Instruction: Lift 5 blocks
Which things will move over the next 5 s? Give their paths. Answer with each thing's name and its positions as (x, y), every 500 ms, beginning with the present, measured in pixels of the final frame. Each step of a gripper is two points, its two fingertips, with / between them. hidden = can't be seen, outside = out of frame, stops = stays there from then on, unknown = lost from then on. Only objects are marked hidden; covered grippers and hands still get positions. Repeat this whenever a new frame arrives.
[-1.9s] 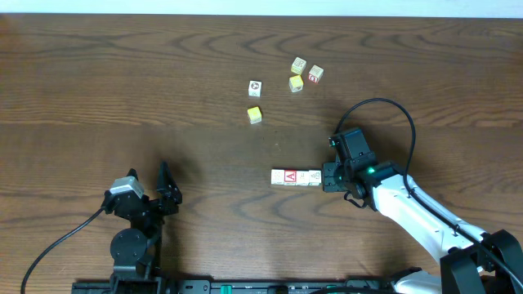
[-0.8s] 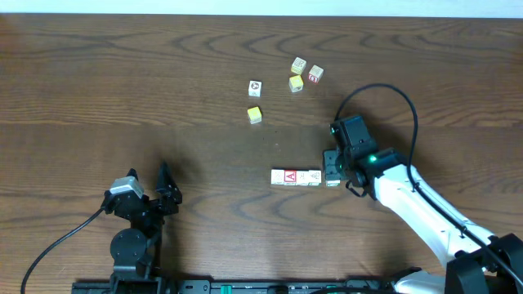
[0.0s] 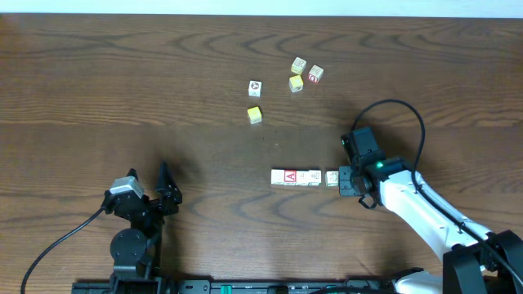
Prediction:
white block with green side: (333, 179) (332, 179) (328, 178) (326, 178) (326, 178) (326, 178) (326, 178) (326, 178) (325, 178) stops
robot's left gripper: (135, 168)/(164, 163) (135, 168)/(164, 163) (135, 168)/(164, 163) (135, 168)/(164, 163) (136, 168)/(165, 163) (168, 169)/(195, 170) (232, 171)/(247, 176) (244, 170)/(245, 170) (259, 176)/(261, 176) (265, 169)/(266, 169) (265, 169)/(266, 169)
robot's right gripper: (355, 181)/(355, 181) (342, 180)/(342, 180) (335, 182)/(335, 182) (342, 185)/(342, 185) (346, 184)/(346, 184) (352, 182)/(352, 182) (341, 176)/(341, 176) (340, 177)/(340, 177) (332, 176)/(332, 176) (331, 179)/(331, 179) (328, 178)/(328, 178)

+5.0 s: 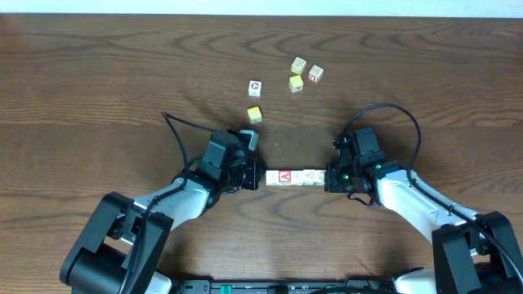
robot's left gripper: (265, 169)/(266, 169) (261, 174)/(262, 174) (263, 175)/(264, 175) (265, 177)/(266, 177) (264, 181)/(265, 180) (263, 182)/(264, 182) (263, 182)/(264, 182) (264, 183)/(265, 182) (264, 182)/(265, 182) (263, 184)/(264, 184) (260, 184)/(261, 184)

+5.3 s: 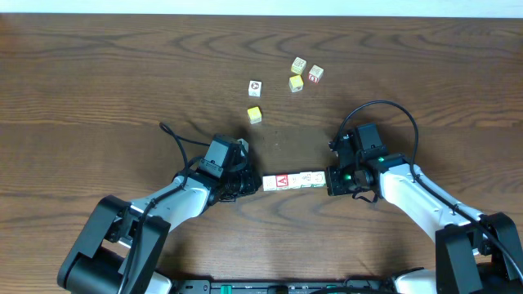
robot's left gripper: (260, 183)/(261, 182) (264, 182)/(265, 181) (264, 181)/(265, 181) (263, 181)/(264, 181) (262, 181)/(263, 181) (262, 178)/(263, 178) (262, 178)/(263, 178) (262, 178)/(263, 178) (262, 177)/(263, 177) (262, 177)/(263, 177) (263, 172)/(264, 172)
robot's right gripper: (329, 182)/(329, 182) (327, 180)/(327, 180) (326, 178)/(326, 178) (325, 176)/(325, 176) (325, 178)/(325, 178) (325, 179)/(325, 179) (325, 176)/(325, 176) stops

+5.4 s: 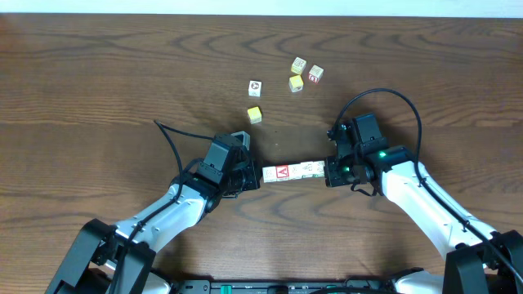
white picture block: (270, 174) (269, 173) (271, 171) (271, 167) stops
block with red letter A: (283, 172) (282, 172) (283, 170) (284, 166) (285, 165) (286, 164) stops
white block with faint letter: (295, 171) (295, 170) (296, 169) (297, 165) (298, 165) (298, 164) (298, 163) stops
white block with grey drawing: (307, 169) (307, 168) (308, 166) (310, 163) (310, 163) (311, 162) (311, 162) stops
white block with green side: (320, 168) (319, 167) (321, 166) (322, 163) (322, 163) (323, 162) (323, 162) (323, 161) (324, 161) (323, 157) (323, 156)
robot's left gripper: (263, 172)/(264, 172) (264, 170)/(265, 170) (264, 169)/(265, 169) (266, 164)/(267, 164) (266, 164)/(267, 164) (266, 162)/(267, 162) stops
robot's right gripper: (327, 170)/(327, 170) (327, 169)/(327, 169) (328, 168)/(328, 168) (330, 165)/(330, 165) (330, 165)/(330, 165) (331, 165)/(331, 165) (331, 163)/(331, 163) (331, 163)/(331, 163) (332, 164)/(332, 164) (331, 159)/(331, 159) (331, 158)/(331, 158)

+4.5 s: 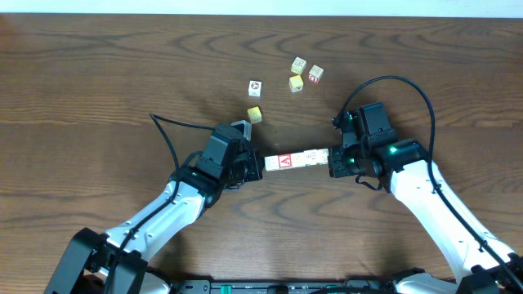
white picture block: (271, 163) (272, 163) (272, 161) (272, 159) (272, 158) (272, 156) stops
block with red letter A: (285, 162) (285, 161) (286, 159) (286, 158) (286, 157) (286, 156) stops
white block with faint letter: (297, 160) (298, 159) (299, 158) (299, 157) (299, 156) (299, 154) stops
robot's left gripper: (266, 160)/(267, 160) (266, 159)/(267, 159) (267, 158)/(268, 158) (266, 155)/(267, 155) (266, 155)/(267, 154) (266, 155)/(267, 154) (267, 148)/(268, 148) stops

